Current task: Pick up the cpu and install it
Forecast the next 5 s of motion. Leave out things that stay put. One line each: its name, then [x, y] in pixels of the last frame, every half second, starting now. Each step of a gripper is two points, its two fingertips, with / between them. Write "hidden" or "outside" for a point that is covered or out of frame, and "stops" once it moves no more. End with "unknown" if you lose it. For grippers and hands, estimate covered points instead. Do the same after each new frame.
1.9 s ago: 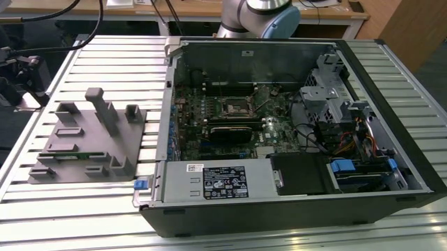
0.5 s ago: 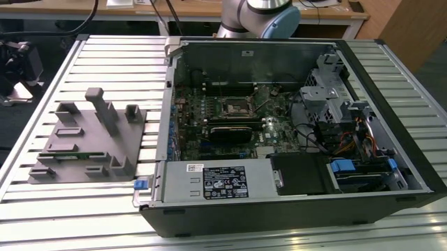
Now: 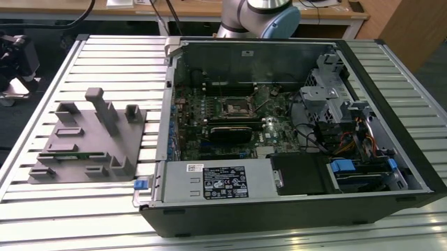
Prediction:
silver CPU chip: [15, 87] [10, 83] [7, 78] [4, 74] [4, 70] [10, 70] [20, 70] [25, 69] [30, 67] [35, 66] [40, 66]
gripper: [43, 100]/[19, 99] [40, 96]/[15, 95] [36, 91]/[11, 91] [32, 87]/[7, 87] [31, 84]/[5, 84] [39, 84]/[14, 83] [49, 83]/[24, 83] [55, 83]/[30, 82] [57, 81]/[31, 81] [61, 80]/[36, 80] [66, 79]/[40, 79]

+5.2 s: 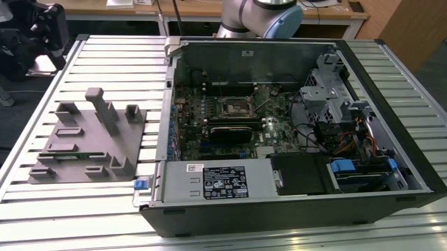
silver CPU chip: [42, 66] [48, 65] [54, 64] [60, 64] [66, 63] [72, 63] [79, 63] [87, 62] [94, 62] [102, 62] [109, 62]
gripper: [68, 79]/[43, 79] [73, 79]/[48, 78] [79, 78]/[53, 77] [84, 77]/[59, 77] [90, 77]/[64, 76] [95, 77]/[70, 76] [101, 76]/[76, 76] [108, 76]/[83, 76] [116, 76]/[91, 75] [122, 76]/[98, 75] [129, 75]/[105, 75]

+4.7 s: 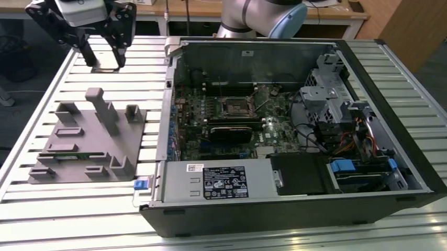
silver CPU chip: [105, 62] [112, 62] [119, 61] [126, 61] [131, 61] [137, 61] [143, 60] [149, 59] [155, 58] [161, 58] [169, 57]
gripper: [125, 76]/[100, 75] [132, 75]/[107, 75] [139, 75]/[114, 74] [145, 75]/[120, 74] [149, 75]/[125, 74] [154, 74]/[130, 74] [160, 74]/[135, 74] [166, 74]/[142, 73] [171, 71]/[147, 71] [176, 70]/[152, 69] [184, 69]/[161, 69]

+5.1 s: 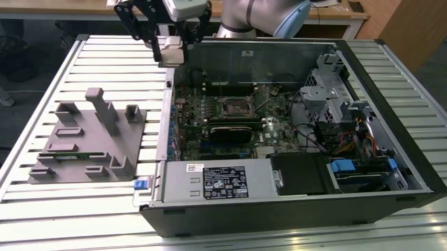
silver CPU chip: [171, 57] [179, 57] [186, 57] [195, 57] [203, 57] [211, 57] [217, 57] [223, 56] [228, 56] [232, 56] [236, 55]
gripper: [186, 69]/[162, 69] [193, 69]/[170, 69] [201, 69]/[177, 69] [208, 69]/[185, 69] [216, 69]/[193, 68] [223, 69]/[200, 68] [229, 69]/[206, 68] [234, 68]/[211, 68] [238, 68]/[216, 67] [243, 67]/[220, 66] [246, 66]/[224, 65]

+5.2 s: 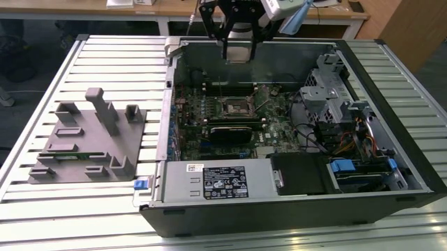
silver CPU chip: [238, 54] [243, 54] [246, 53] [247, 53] [249, 53] [251, 54] stops
gripper: [248, 65]/[226, 65] [252, 64]/[230, 64] [257, 63]/[235, 63] [260, 63]/[238, 63] [261, 63]/[239, 63] [261, 63]/[239, 63] [262, 64]/[240, 62] [262, 65]/[240, 62] stops

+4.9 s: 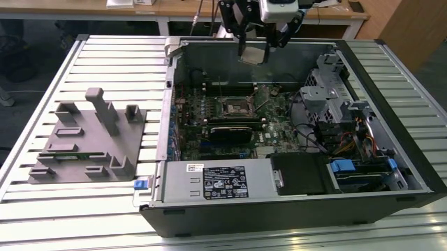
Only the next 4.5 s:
gripper: [262, 68]/[242, 62] [262, 70]/[243, 62] [262, 71]/[244, 62] [262, 72]/[244, 62] [262, 73]/[245, 62] [261, 74]/[246, 63] [261, 75]/[247, 63] [260, 77]/[248, 64] stops

